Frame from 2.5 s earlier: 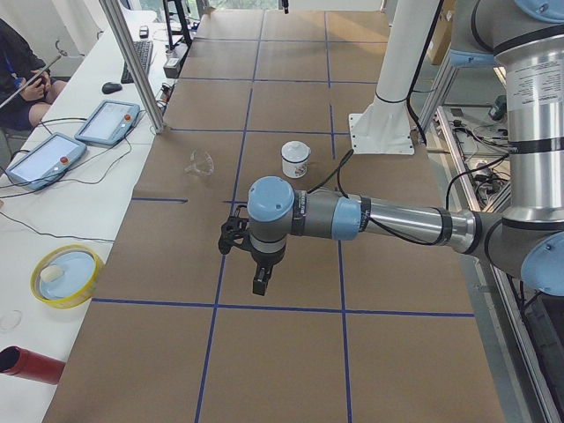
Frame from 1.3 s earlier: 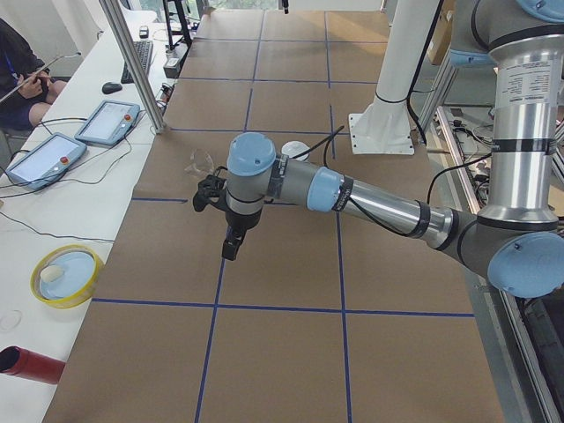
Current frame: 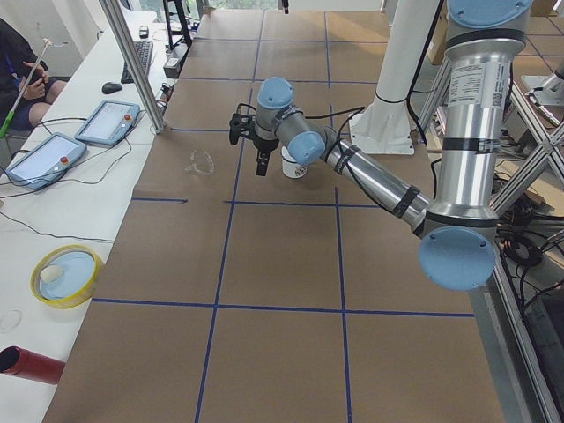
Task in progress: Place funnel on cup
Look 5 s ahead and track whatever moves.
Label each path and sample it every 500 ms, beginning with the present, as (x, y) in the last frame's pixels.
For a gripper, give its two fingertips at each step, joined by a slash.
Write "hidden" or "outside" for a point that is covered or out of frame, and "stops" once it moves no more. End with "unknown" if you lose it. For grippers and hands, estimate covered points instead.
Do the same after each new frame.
white round lid: (295, 151) (295, 151) (295, 151) (295, 151) (295, 150) (294, 149) (294, 147) (296, 159) (300, 174) (304, 185) (311, 190)
black robot gripper: (261, 176)/(262, 173) (277, 164)/(277, 160) (292, 152)/(293, 147) (296, 152)/(296, 148) (297, 152)/(298, 148) (296, 149)/(297, 146) (295, 147)/(296, 144) (298, 159)/(299, 156) (302, 173)/(303, 170) (306, 185)/(307, 181) (313, 190)/(314, 187)

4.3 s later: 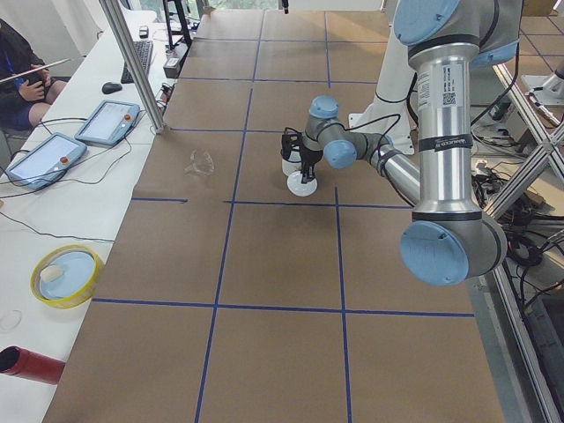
white round lid: (302, 183) (309, 189) (313, 192) (313, 193) (312, 193) (311, 194) (311, 194) (311, 194) (311, 194) hidden hidden
black robot gripper: (304, 183)/(305, 180) (311, 189)/(312, 185) (314, 192)/(315, 188) (311, 190)/(312, 186) (308, 188)/(308, 184) (297, 184)/(298, 180) (266, 173)/(268, 169) (235, 162)/(238, 159) (209, 153)/(211, 150) (201, 154)/(204, 151) (194, 155)/(196, 153)

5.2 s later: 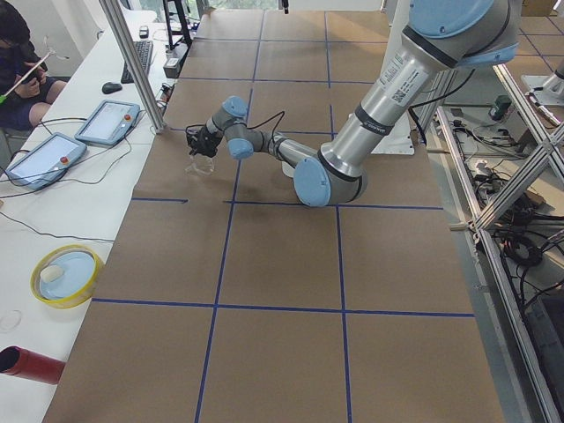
clear funnel: (200, 164) (210, 139) (220, 114) (260, 116) (305, 127) (302, 136) (296, 146) stops
black robot gripper: (191, 155)/(194, 153) (199, 129)/(202, 128) (207, 103)/(210, 102) (248, 107)/(251, 105) (295, 119)/(298, 117) (293, 129)/(296, 127) (288, 139)/(291, 138) (287, 141)/(290, 139) (288, 143)/(292, 140) (283, 147)/(286, 143) (273, 153)/(274, 149)

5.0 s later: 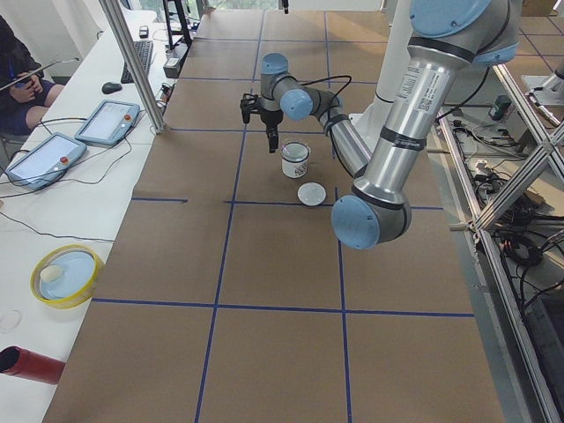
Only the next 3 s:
black robot gripper: (272, 153)/(273, 149) (265, 206)/(267, 201) (259, 259)/(260, 254) (252, 311)/(253, 306) (252, 316)/(254, 310) stops

